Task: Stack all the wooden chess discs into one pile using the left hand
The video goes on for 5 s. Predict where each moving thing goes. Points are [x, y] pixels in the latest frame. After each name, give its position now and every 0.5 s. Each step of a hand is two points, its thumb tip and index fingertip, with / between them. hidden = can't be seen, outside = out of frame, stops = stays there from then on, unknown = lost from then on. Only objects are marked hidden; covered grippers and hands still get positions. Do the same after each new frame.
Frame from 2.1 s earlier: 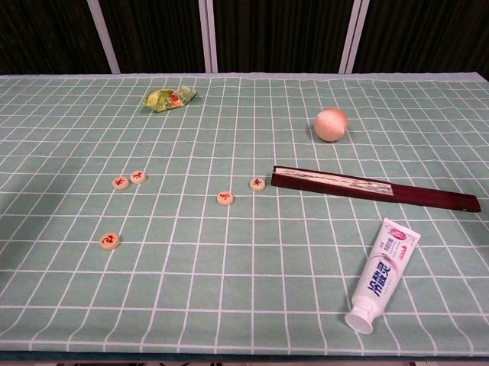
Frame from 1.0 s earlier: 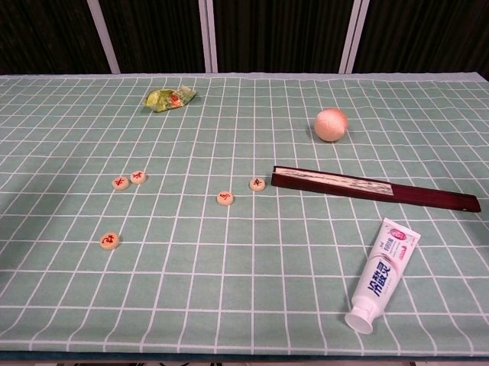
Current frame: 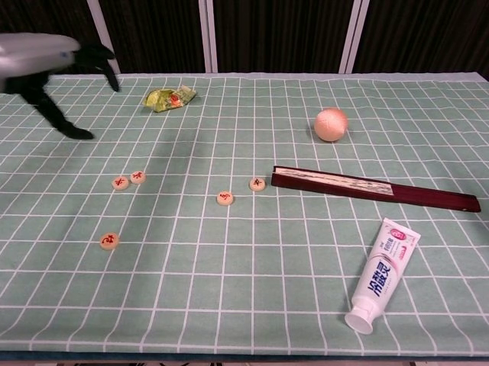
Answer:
wooden disc with black character: [257, 184] [257, 184] [257, 184] [257, 184] [257, 184] [256, 184] [259, 172] [210, 138] [132, 171] [84, 204] [82, 219]
left robot hand: [92, 136]/[117, 90] [208, 166]/[223, 133] [231, 174]/[242, 147] [249, 192]/[259, 169] [254, 194]/[261, 175] [254, 194]/[260, 177] [258, 182]/[264, 165] [207, 148]/[215, 130] [127, 181]/[140, 163] [78, 215]/[93, 196] [76, 229]/[91, 211]

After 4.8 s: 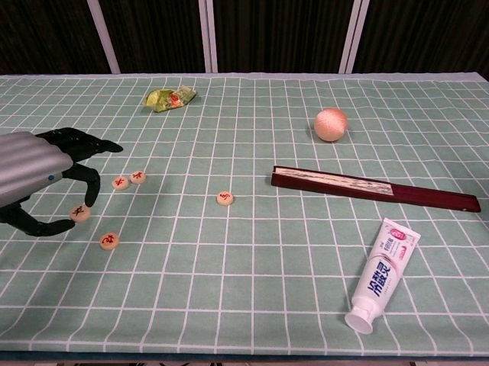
wooden disc with black character: [79, 213] [86, 227] [99, 233] [103, 235] [106, 237] stops
left robot hand: [73, 223]/[89, 205] [80, 237]/[96, 220] [94, 242]/[108, 225] [97, 244]/[111, 227] [100, 246]/[115, 229] [102, 246]/[116, 230] [100, 243]/[114, 227] [102, 244]/[117, 228] [102, 242]/[119, 223] [118, 220]/[139, 194] [186, 193]/[205, 167]

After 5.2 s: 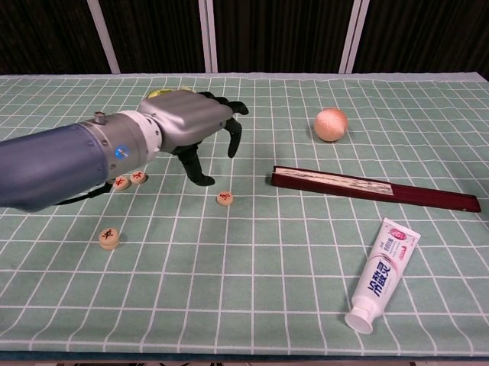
wooden disc with red character: [225, 198] [225, 198] [225, 198] [226, 197] [227, 196] [225, 196] [225, 182] [171, 174] [122, 200] [106, 217] [102, 227]
left robot hand: [213, 181]/[231, 156] [218, 195]/[232, 175] [214, 201]/[227, 183] [220, 204]/[232, 188] [224, 204]/[234, 191] [223, 204]/[233, 191] [222, 191]/[233, 177] [167, 184]/[181, 168] [116, 210]/[132, 194] [100, 226]/[117, 210] [96, 237]/[114, 221]

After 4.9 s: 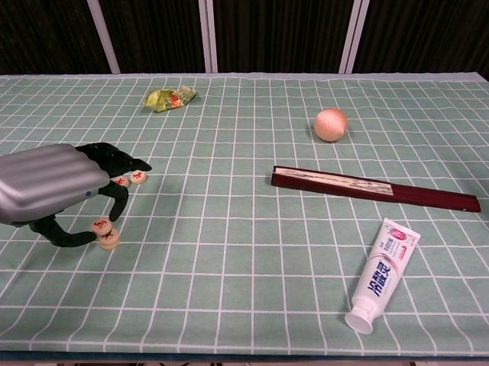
left robot hand: [95, 236]/[112, 220] [102, 241]/[119, 225] [101, 240]/[118, 225] [100, 241]/[117, 225] [99, 240]/[118, 224] [93, 209]/[116, 184] [100, 179]/[120, 155] [114, 176]/[127, 157] [114, 187]/[126, 169] [113, 191]/[124, 174] [114, 190]/[124, 176]

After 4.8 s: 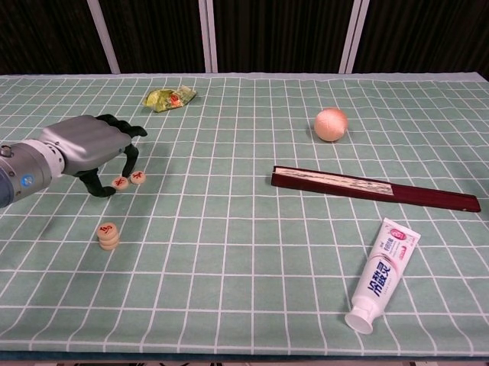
wooden disc with red character: [120, 183] [119, 182] [120, 181] [121, 171] [98, 187] [98, 207] [105, 222] [106, 226] stops
left robot hand: [115, 191]/[125, 176] [114, 189]/[124, 175] [116, 189]/[125, 175] [116, 179]/[125, 163] [92, 196]/[105, 180] [90, 216]/[105, 200] [97, 230]/[113, 215] [99, 234]/[114, 219] [96, 231]/[114, 215] [92, 214]/[116, 192] [101, 187]/[124, 159]

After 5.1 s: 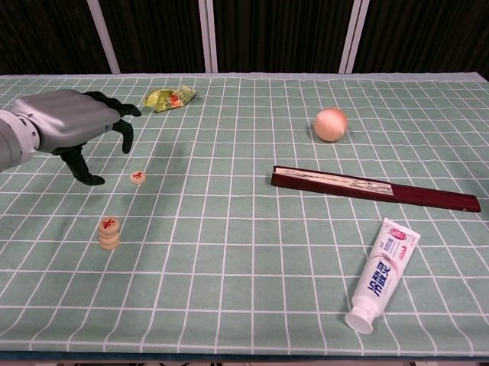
wooden disc with red character: [138, 177] [138, 177] [138, 177] [138, 177] [138, 178] [136, 165] [112, 167] [95, 192] [99, 211] [106, 220] [108, 219]
left robot hand: [103, 181]/[125, 153] [131, 181]/[145, 161] [134, 182]/[145, 165] [134, 185]/[145, 170] [134, 185]/[143, 172] [131, 172]/[142, 158] [105, 175]/[119, 160] [86, 199]/[103, 184] [90, 218]/[108, 203] [97, 227]/[115, 212] [98, 226]/[117, 211]

